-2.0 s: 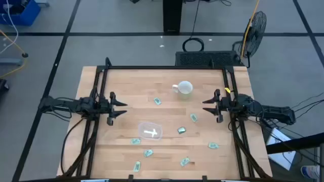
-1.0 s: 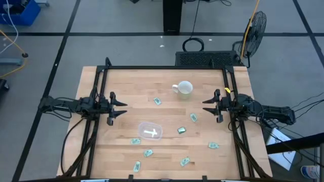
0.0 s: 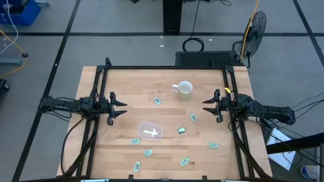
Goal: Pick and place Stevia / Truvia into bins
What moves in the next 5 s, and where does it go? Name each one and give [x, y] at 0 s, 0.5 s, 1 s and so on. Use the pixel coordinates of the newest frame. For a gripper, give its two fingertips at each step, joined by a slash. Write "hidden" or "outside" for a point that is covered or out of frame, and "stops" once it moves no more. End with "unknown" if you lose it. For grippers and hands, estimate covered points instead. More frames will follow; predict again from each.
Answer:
robot's left gripper: [127, 106]/[127, 111] [127, 105]/[127, 111] [127, 106]/[127, 111] [127, 101]/[127, 106] [125, 98]/[126, 104] [125, 99]/[125, 104] [127, 100]/[127, 104] [128, 101]/[128, 106] [129, 114]/[129, 119] [134, 141]/[135, 145] [134, 142]/[135, 147]
robot's right gripper: [203, 109]/[202, 104] [203, 109]/[202, 104] [203, 109]/[202, 104] [203, 109]/[202, 104] [203, 109]/[202, 104] [203, 109]/[202, 104] [203, 109]/[202, 104] [203, 108]/[203, 103] [203, 105]/[203, 100] [202, 103]/[203, 99] [203, 102]/[204, 96]

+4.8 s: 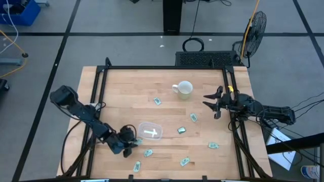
green sweetener packet: [138, 142] [136, 143] [135, 144] [135, 143] [134, 142] [143, 134] [145, 128] stops
robot's left gripper: [135, 140]/[136, 145] [132, 140]/[133, 146] [131, 138]/[133, 142] [129, 138]/[130, 143] [129, 140]/[129, 140] [138, 134]/[138, 134] [144, 125]/[144, 125] [144, 123]/[145, 125] [153, 117]/[153, 122] [155, 113]/[156, 117] [155, 113]/[156, 117]
robot's right gripper: [203, 103]/[203, 98] [204, 102]/[204, 96] [203, 102]/[204, 97] [203, 102]/[204, 97] [202, 103]/[203, 98] [202, 103]/[203, 98] [203, 103]/[203, 98] [201, 106]/[202, 99] [196, 114]/[196, 107] [193, 115]/[194, 108] [190, 115]/[191, 110]

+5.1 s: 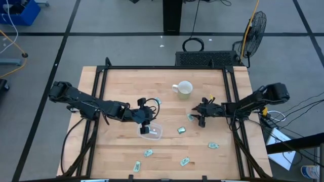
green sweetener packet: [190, 117] [190, 117] [187, 117] [177, 117] [170, 116] [169, 114] [169, 114] [168, 115] [167, 114] hidden [156, 133]
robot's left gripper: [155, 113]/[156, 117] [156, 113]/[156, 117] [155, 113]/[156, 117] [158, 112]/[159, 117] [162, 113]/[163, 117] [167, 113]/[168, 117] [166, 112]/[168, 115] [166, 112]/[168, 114] [167, 114]/[167, 115] [151, 130]/[151, 130] [153, 130]/[153, 131]
robot's right gripper: [189, 114]/[190, 110] [188, 114]/[188, 110] [187, 114]/[187, 112] [175, 115]/[175, 114] [166, 111]/[166, 111] [167, 111]/[167, 111] [167, 110]/[167, 110] [166, 111]/[166, 111] [166, 111]/[166, 108] stops

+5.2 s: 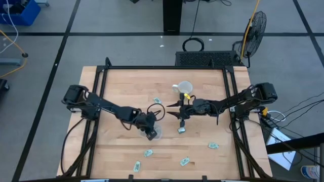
green sweetener packet: [157, 101] [157, 101] [157, 101] [157, 101] [157, 102] [155, 112] [152, 126] [151, 131] stops
robot's left gripper: [153, 130]/[154, 131] [154, 127]/[154, 127] [152, 98]/[153, 98] [152, 96]/[154, 98] [153, 98]/[155, 99] [153, 99]/[153, 99] [149, 122]/[149, 122] [151, 128]/[151, 128] [151, 126]/[151, 128] [152, 124]/[152, 126] [152, 120]/[153, 123]
robot's right gripper: [166, 111]/[166, 106] [167, 112]/[167, 107] [167, 112]/[167, 107] [167, 111]/[167, 106] [167, 111]/[167, 106] [168, 112]/[168, 107] [168, 112]/[168, 107] [167, 111]/[167, 106] [167, 111]/[167, 107] [175, 125]/[173, 121] [208, 137]/[208, 133]

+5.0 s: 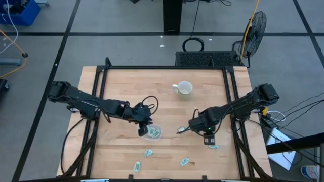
green sweetener packet: [214, 146] hidden hidden hidden [197, 144] [172, 136] [152, 130] [149, 131] stops
robot's left gripper: [152, 120]/[153, 123] [152, 120]/[153, 122] [152, 117]/[153, 120] [152, 117]/[153, 120] [152, 117]/[153, 119] [145, 108]/[146, 110] [136, 94]/[138, 96] [137, 95]/[138, 98] [138, 102]/[139, 104] [138, 137]/[138, 140] [140, 160]/[140, 163]
robot's right gripper: [208, 137]/[208, 133] [211, 146]/[210, 142] [213, 148]/[212, 144] [212, 146]/[212, 145] [194, 138]/[194, 138] [162, 122]/[162, 122] [148, 131]/[148, 131] [147, 128]/[147, 127] [151, 127]/[150, 123] [169, 114]/[169, 111] [179, 100]/[179, 96]

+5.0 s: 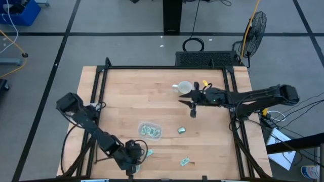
green sweetener packet: [137, 166] [137, 167] [138, 165] [139, 162] [139, 162] [140, 163] [143, 154] [147, 130] [148, 132] stops
robot's left gripper: [140, 160]/[140, 163] [137, 162]/[137, 165] [136, 161]/[136, 161] [138, 157]/[139, 158] [140, 154]/[140, 156] [138, 155]/[139, 159] [143, 151]/[143, 151] [146, 125]/[146, 125] [146, 126]/[146, 127] [152, 128]/[152, 130] [153, 132]/[153, 134]
robot's right gripper: [179, 100]/[179, 96] [181, 99]/[182, 95] [181, 99]/[182, 95] [181, 99]/[182, 95] [181, 99]/[182, 95] [181, 99]/[182, 96] [181, 99]/[182, 95] [181, 99]/[182, 95] [181, 99]/[182, 95] [182, 101]/[182, 97] [182, 118]/[182, 115]

